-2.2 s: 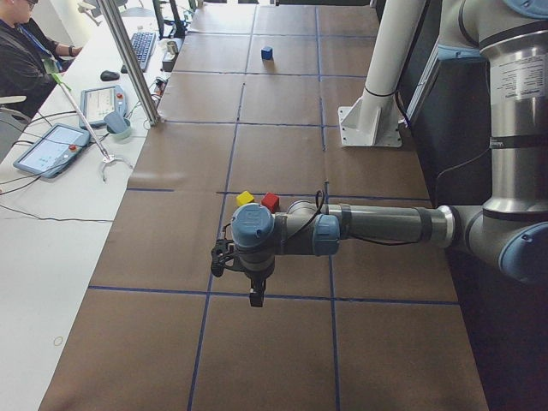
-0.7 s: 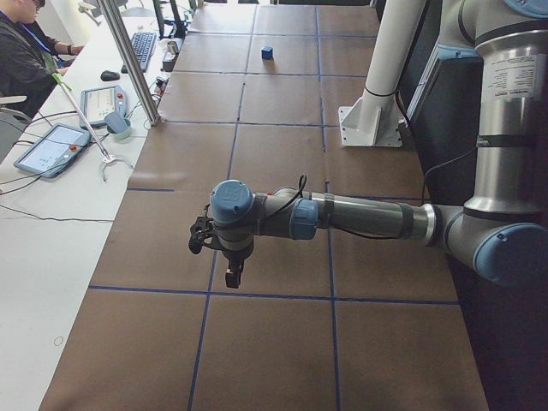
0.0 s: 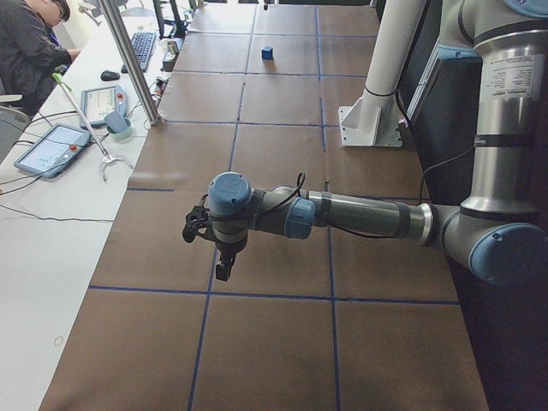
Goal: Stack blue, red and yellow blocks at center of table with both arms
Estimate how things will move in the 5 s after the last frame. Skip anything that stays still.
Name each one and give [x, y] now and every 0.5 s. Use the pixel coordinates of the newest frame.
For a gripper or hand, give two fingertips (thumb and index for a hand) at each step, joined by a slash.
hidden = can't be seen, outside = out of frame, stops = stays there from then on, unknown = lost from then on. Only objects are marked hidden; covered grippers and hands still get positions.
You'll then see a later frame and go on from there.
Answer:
blue block: [267, 53] [267, 53] [267, 53] [267, 53] [267, 53] [267, 53] [267, 53] [266, 53] [266, 52] [263, 55] [260, 65]
hand on the left: outside outside outside outside [47, 93]/[48, 99] outside outside outside [31, 103]/[35, 110] [35, 84]/[40, 91] [42, 61]/[49, 67]
hand on the right: [77, 54]/[83, 51] outside outside outside [66, 60]/[73, 61] outside outside outside [68, 53]/[75, 57] [54, 51]/[61, 56] [31, 48]/[37, 56]
robot's right gripper: [267, 12]/[269, 6] [265, 34]/[271, 26] [268, 44]/[274, 35] [266, 48]/[272, 40] [268, 52]/[273, 44] [269, 55]/[275, 46] [268, 58]/[272, 49] [268, 58]/[272, 49] [266, 56]/[269, 49] [265, 55]/[266, 50] [262, 71]/[263, 66]

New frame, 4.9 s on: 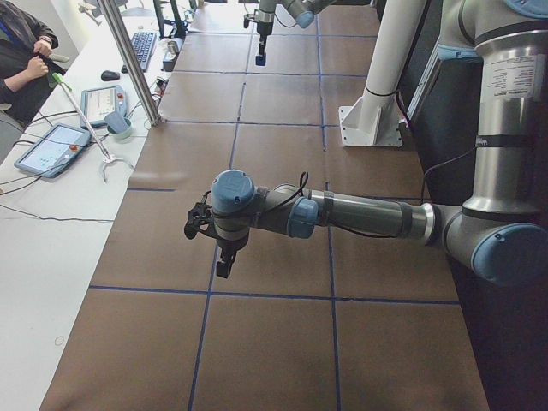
blue block: [260, 59] [259, 87] [262, 108] [263, 114] [263, 119] stops
green-handled reacher stick: [85, 121] [85, 121] [85, 121] [85, 121] [85, 121] [94, 122] [100, 122] stops
hand on the left: [40, 58]/[47, 65] [46, 69]/[54, 75] [51, 62]/[58, 68] [46, 61]/[53, 69] [41, 60]/[47, 70] [58, 56]/[63, 65] [63, 53]/[68, 62] [57, 52]/[62, 62] [65, 53]/[71, 59] [73, 54]/[80, 56] [79, 55]/[86, 54]
hand on the right: [36, 47]/[41, 55] [14, 51]/[23, 60] [35, 61]/[37, 69] [39, 64]/[41, 73] [43, 67]/[45, 77] [58, 66]/[61, 73] [65, 64]/[68, 69] [63, 62]/[67, 68] [66, 61]/[70, 66] [69, 60]/[74, 65] [71, 59]/[76, 63]
robot's left gripper: [227, 272]/[237, 243] [227, 272]/[237, 243] [227, 273]/[237, 244] [227, 274]/[238, 244] [227, 274]/[238, 245] [227, 273]/[237, 244] [226, 264]/[239, 237] [230, 254]/[244, 229] [231, 250]/[242, 225] [234, 235]/[245, 212] [231, 206]/[244, 187]
robot's right gripper: [262, 67]/[262, 61] [262, 93]/[263, 86] [265, 117]/[266, 110] [264, 123]/[265, 116] [266, 125]/[267, 117] [264, 123]/[266, 110] [247, 98]/[249, 87] [240, 57]/[239, 47] [253, 23]/[248, 15] [279, 6]/outside [283, 6]/outside

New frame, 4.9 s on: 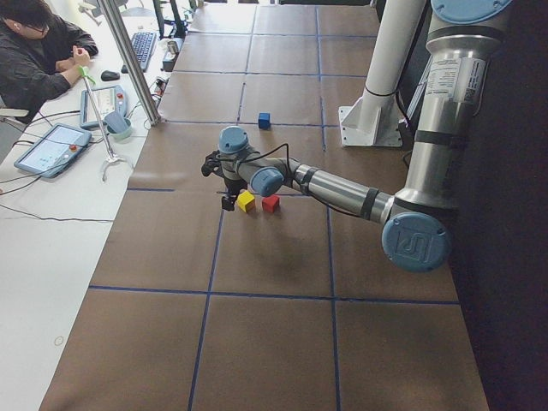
red block: [271, 203] [271, 203] [271, 203] [271, 203] [271, 203] [271, 203] [270, 193] [269, 182] [268, 148] [266, 128] [265, 120]
hand on the left: [79, 55]/[86, 54] [79, 56]/[86, 55] [48, 43]/[56, 44] [24, 32]/[28, 32] [20, 29]/[11, 24] [22, 32]/[14, 29] [23, 34]/[15, 30] stops
hand on the right: [71, 59]/[76, 63] [70, 59]/[75, 63] [64, 62]/[68, 67] [60, 63]/[63, 70] stops
robot's left gripper: [233, 211]/[245, 191] [234, 200]/[247, 182] [235, 201]/[248, 184] [251, 204]/[261, 185] [265, 207]/[274, 189] [269, 209]/[278, 193] [271, 206]/[276, 196] [269, 186]/[273, 176] [270, 150]/[273, 141] [267, 126]/[268, 118] [267, 115]/[267, 107]

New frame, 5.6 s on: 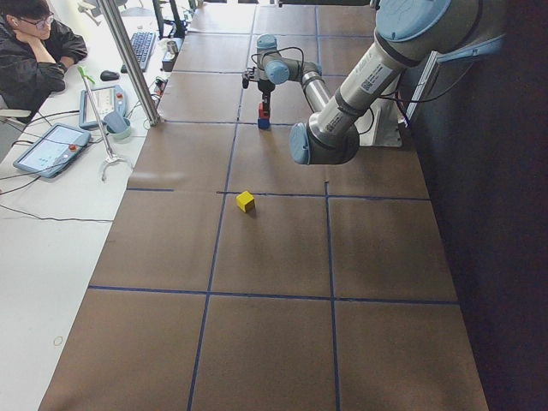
robot's left gripper: [267, 116]/[267, 109] [267, 117]/[267, 109] [266, 117]/[267, 106] [260, 106]/[262, 93] [250, 120]/[257, 106] [229, 160]/[243, 145] [223, 193]/[239, 177] [235, 196]/[248, 180] [244, 196]/[256, 180] [237, 198]/[250, 183] [237, 204]/[250, 189]

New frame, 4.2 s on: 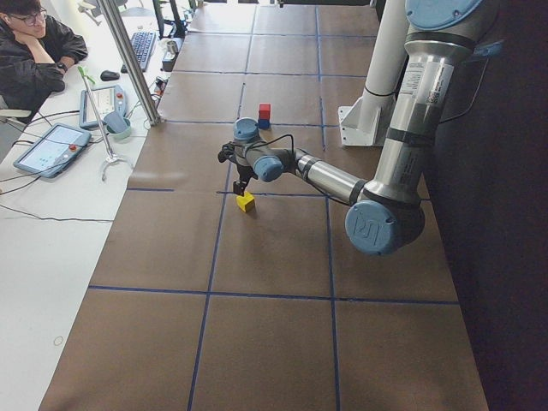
yellow block: [246, 201] [246, 201] [246, 201] [246, 201] [248, 201] [249, 184] [249, 157] [254, 139] [259, 121] [264, 104] [263, 102]
robot's left gripper: [241, 196]/[254, 180] [236, 201]/[250, 186] [237, 206]/[251, 190] [237, 208]/[251, 193] [242, 205]/[250, 196] [243, 191]/[250, 182] [248, 145]/[252, 136] [261, 114]/[262, 106] [264, 104]/[265, 97] [262, 106]/[263, 98] [260, 107]/[261, 99]

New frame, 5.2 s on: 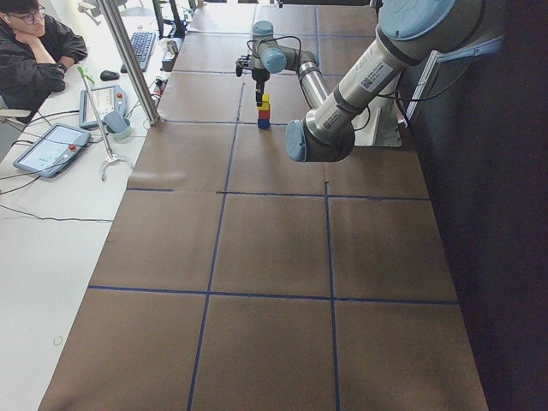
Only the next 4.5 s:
robot's left gripper: [260, 107]/[261, 99] [255, 106]/[257, 93] [244, 108]/[249, 95] [226, 148]/[235, 130] [228, 222]/[238, 199] [255, 280]/[262, 252] [266, 299]/[271, 269] [264, 299]/[269, 269] stops

